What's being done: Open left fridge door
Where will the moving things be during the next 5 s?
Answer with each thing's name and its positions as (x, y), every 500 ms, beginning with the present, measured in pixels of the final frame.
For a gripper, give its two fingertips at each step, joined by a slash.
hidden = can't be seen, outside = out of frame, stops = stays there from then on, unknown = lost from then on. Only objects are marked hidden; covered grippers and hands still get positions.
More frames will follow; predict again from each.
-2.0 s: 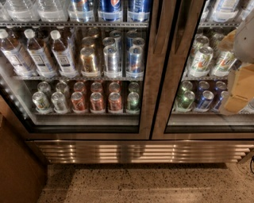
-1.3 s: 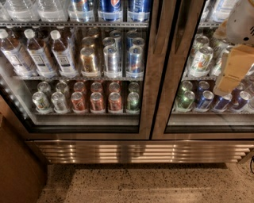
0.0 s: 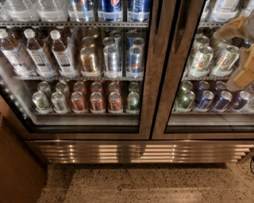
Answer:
robot gripper: (214, 36)/(228, 87) (214, 36)/(227, 86) (212, 36)/(219, 85) (207, 44)/(221, 94) (202, 51)/(222, 104) (198, 50)/(224, 101) (199, 46)/(223, 97) (201, 41)/(225, 93) (204, 36)/(229, 89) (207, 31)/(233, 86) (208, 28)/(233, 83)

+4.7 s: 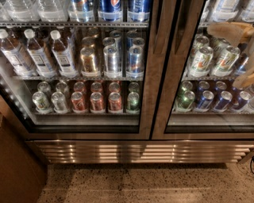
steel-framed glass fridge door: (83, 65) (83, 63) (83, 60) stops
robot gripper: (208, 29)/(234, 84) (207, 28)/(233, 82) (206, 27)/(232, 80) (190, 20)/(217, 75) (183, 16)/(210, 72) (188, 13)/(207, 72) (189, 16)/(204, 76) (187, 23)/(202, 80) (186, 29)/(201, 83) (194, 27)/(201, 82) (194, 26)/(199, 82)

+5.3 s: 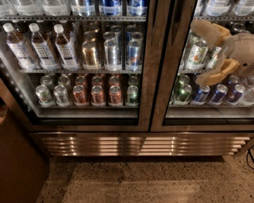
steel-framed glass fridge door: (83, 60) (83, 60) (83, 60) (83, 60) (83, 60) (83, 60) (83, 63) (83, 65) (83, 65) (106, 63) (106, 63)
robot gripper: (192, 25)/(197, 81) (182, 24)/(190, 81) (170, 22)/(179, 80) (165, 7)/(173, 63) (164, 18)/(171, 70) (167, 18)/(173, 69) (170, 22)/(175, 69) (171, 26)/(177, 73) (178, 29)/(184, 84) (188, 29)/(186, 80) (189, 29)/(185, 76)

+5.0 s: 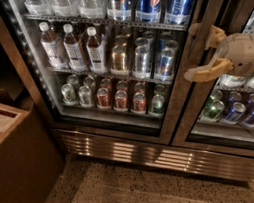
steel-framed glass fridge door: (106, 63) (106, 63) (106, 63) (106, 65) (107, 66) (108, 65) (113, 60) (110, 60) (107, 60) stops
robot gripper: (189, 29)/(185, 76) (189, 30)/(183, 59) (189, 33)/(187, 45) (189, 37)/(188, 45) (189, 39)/(188, 46) (187, 38)/(187, 46) (183, 33)/(186, 46) (184, 38)/(186, 47) (185, 43)/(186, 49) (187, 44)/(187, 52) (189, 39)/(189, 61)

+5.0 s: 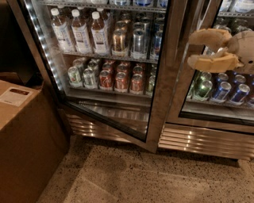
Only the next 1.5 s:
steel-framed glass fridge door: (106, 60) (100, 65) (93, 71) (89, 75)
robot gripper: (189, 39)/(189, 61) (202, 37)/(201, 70) (216, 34)/(214, 78) (225, 33)/(223, 84)

